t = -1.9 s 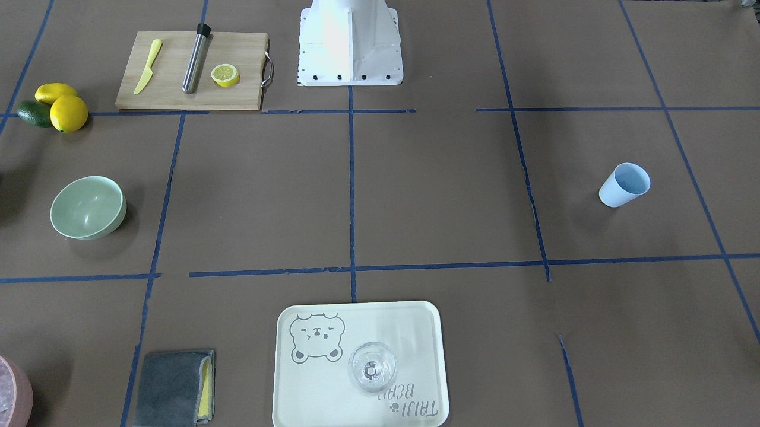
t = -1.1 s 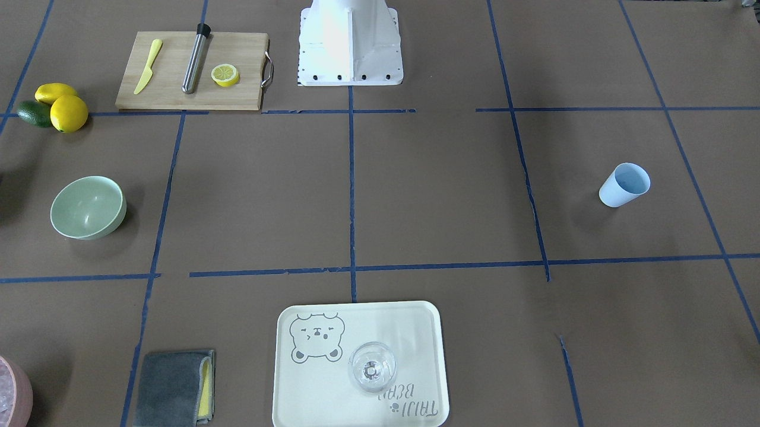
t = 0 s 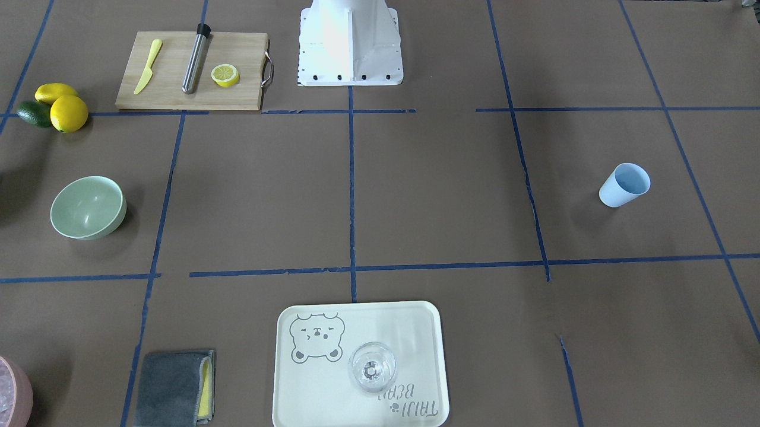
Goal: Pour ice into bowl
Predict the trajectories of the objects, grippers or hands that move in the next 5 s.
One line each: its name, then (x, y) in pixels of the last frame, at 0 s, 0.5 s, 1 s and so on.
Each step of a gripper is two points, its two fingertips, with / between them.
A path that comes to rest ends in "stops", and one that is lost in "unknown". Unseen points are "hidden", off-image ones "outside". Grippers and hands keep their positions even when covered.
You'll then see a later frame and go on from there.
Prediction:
green bowl: (88, 208) (88, 208) (89, 207) (94, 204) (99, 201) (142, 203) (245, 193) (331, 181) (369, 187) (408, 192) (424, 194)
robot's right gripper: outside (5, 179)/outside (80, 195)/(36, 213) (82, 202)/(42, 215) (74, 209)/(57, 216) (96, 221)/(94, 222) (209, 208)/(208, 209) (329, 185)/(327, 186) (393, 192)/(391, 192) (403, 199)/(389, 201) (389, 207)/(345, 215)

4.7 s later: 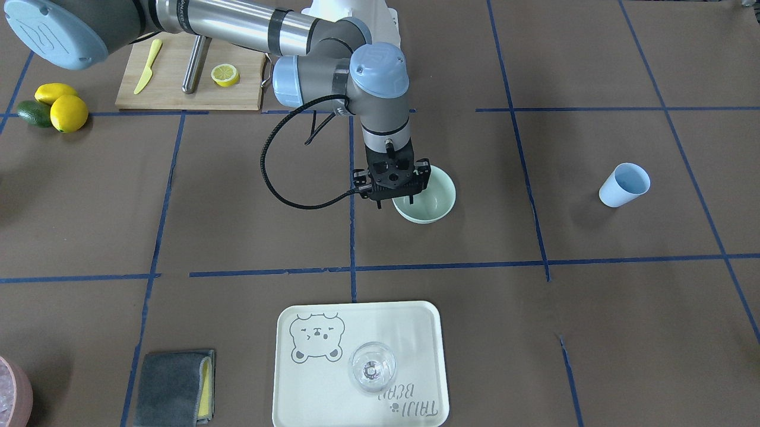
robot's left gripper: outside outside outside outside outside/(740, 157) (718, 177)/(669, 163) (669, 166)/(627, 160) (649, 162)/(610, 161) (644, 164)/(605, 164) (634, 174)/(596, 175) (650, 184)/(611, 187)
robot's right gripper: (409, 201)/(382, 205) (332, 220)/(282, 232) (108, 260)/(48, 286) outside outside outside outside outside outside stops

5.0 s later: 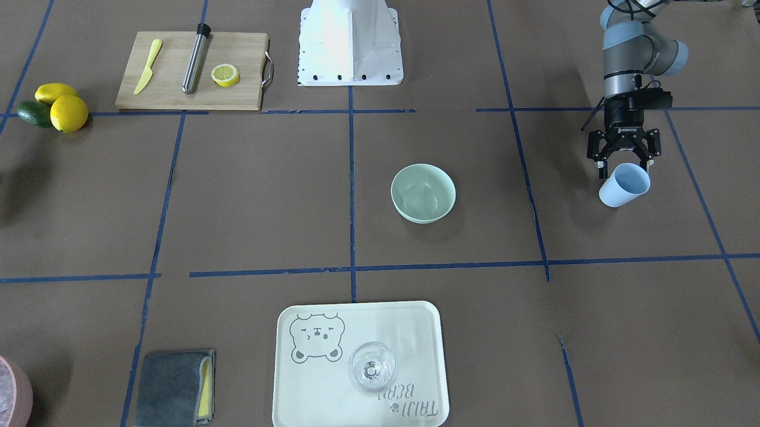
light blue cup: (625, 185) (626, 187) (627, 188) (627, 188) (615, 179) (589, 168) (532, 177) (500, 182) (477, 186) (473, 182) (469, 179)
robot's left gripper: (650, 184)/(611, 187) (645, 196)/(607, 199) (642, 200)/(606, 204) (636, 205)/(608, 208) (625, 201)/(597, 202) (598, 191)/(563, 190) (541, 205)/(507, 204) (515, 214)/(488, 214) (491, 207)/(473, 210) (482, 202)/(474, 206) (472, 197)/(471, 201)

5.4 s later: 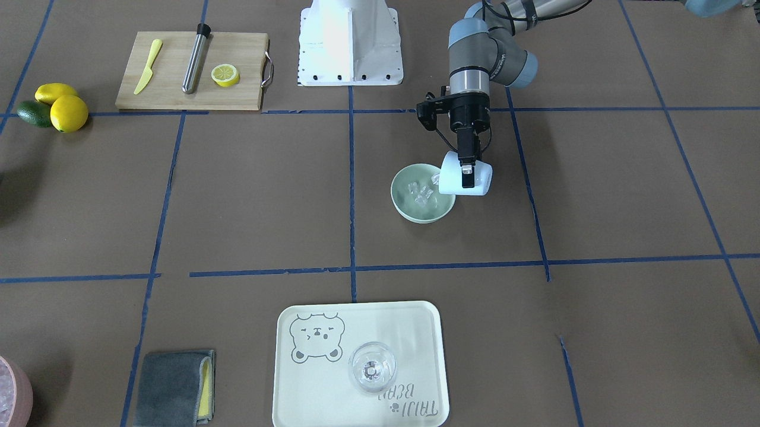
light blue cup: (465, 176) (464, 174) (463, 173) (459, 154) (454, 135) (451, 120) (454, 126) (458, 133) (528, 153) (609, 175) (648, 185)
robot's left gripper: (470, 194)/(475, 199) (467, 194)/(475, 199) (465, 190)/(472, 196) (476, 168)/(466, 180) (474, 156)/(443, 157) (456, 146)/(423, 134) (418, 132)/(394, 108) (450, 161)/(424, 145) (564, 190)/(535, 182) (635, 200)/(607, 199) (662, 204)/(634, 207)

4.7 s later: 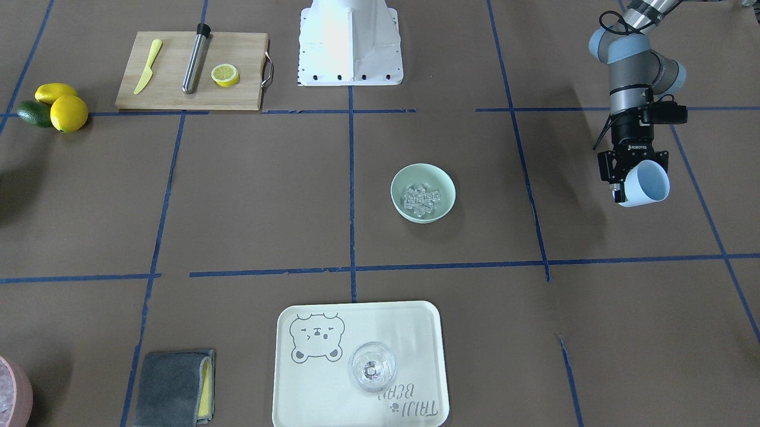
light blue cup: (644, 184) (652, 186) (639, 184) (626, 183) stops
robot's left gripper: (649, 204)/(622, 205) (661, 205)/(634, 208) (641, 201)/(614, 203) (640, 196)/(603, 198) (645, 190)/(606, 190) (661, 181)/(617, 176) (729, 189)/(673, 182) outside outside outside outside
robot's right gripper: outside outside outside outside outside outside outside outside outside outside (115, 159)/(64, 189)

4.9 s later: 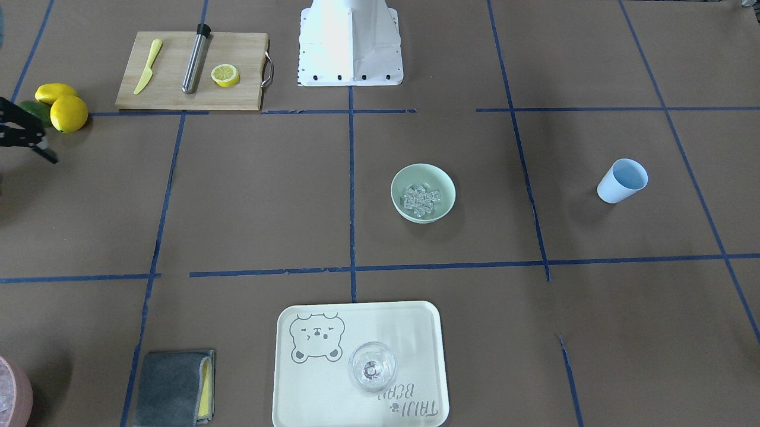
green bowl: (423, 193) (423, 193) (423, 193) (420, 194) (402, 197) (385, 200) (321, 204) (160, 207) (114, 199) (106, 202) (102, 203)
ice cubes: (422, 200) (422, 200) (422, 200) (419, 201) (403, 204) (386, 208) (325, 211) (171, 212) (126, 204) (118, 206) (115, 208)
robot's right gripper: (57, 161)/(4, 192) (262, 159)/(213, 180) (391, 185)/(345, 193) (407, 200)/(367, 206) (398, 200)/(383, 202) (385, 204)/(383, 205) (268, 217)/(266, 217) (125, 223)/(123, 223) (82, 218)/(80, 218) (80, 217)/(70, 222) (16, 220)/outside

